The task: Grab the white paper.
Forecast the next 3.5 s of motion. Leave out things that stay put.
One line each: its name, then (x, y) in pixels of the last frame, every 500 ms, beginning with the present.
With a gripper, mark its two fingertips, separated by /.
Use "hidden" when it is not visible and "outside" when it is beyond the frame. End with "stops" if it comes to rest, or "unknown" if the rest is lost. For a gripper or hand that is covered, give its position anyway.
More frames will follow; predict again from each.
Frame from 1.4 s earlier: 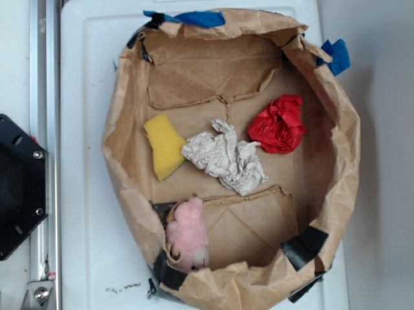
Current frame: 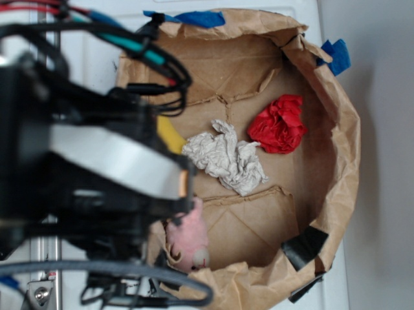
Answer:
crumpled white paper: (225, 158) (225, 158) (225, 158) hidden hidden hidden hidden (257, 132)
robot's right gripper: (149, 135)/(144, 222) (200, 120)/(199, 196) (212, 118)/(208, 190) (227, 107)/(227, 172) (237, 112)/(235, 170) (231, 119)/(228, 164) (230, 127)/(229, 159) (250, 106)/(257, 144)

